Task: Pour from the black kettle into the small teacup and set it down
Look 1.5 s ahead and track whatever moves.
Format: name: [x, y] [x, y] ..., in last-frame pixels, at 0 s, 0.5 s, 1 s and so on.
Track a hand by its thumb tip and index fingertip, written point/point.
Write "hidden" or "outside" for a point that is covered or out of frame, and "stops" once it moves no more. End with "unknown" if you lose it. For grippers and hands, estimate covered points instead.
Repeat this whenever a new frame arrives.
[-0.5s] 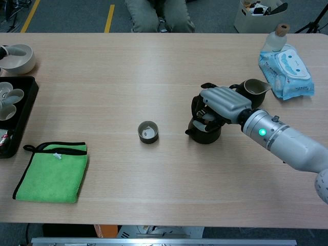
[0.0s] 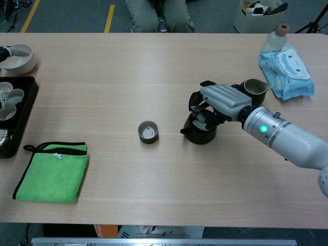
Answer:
left robot hand: [21, 98]/[28, 54] [23, 99]/[30, 54] [21, 96]/[29, 50] [11, 88]/[18, 38]
right robot hand: [194, 122]/[203, 120] [197, 129]/[182, 98] [204, 124]/[183, 74] [249, 90]/[237, 26]

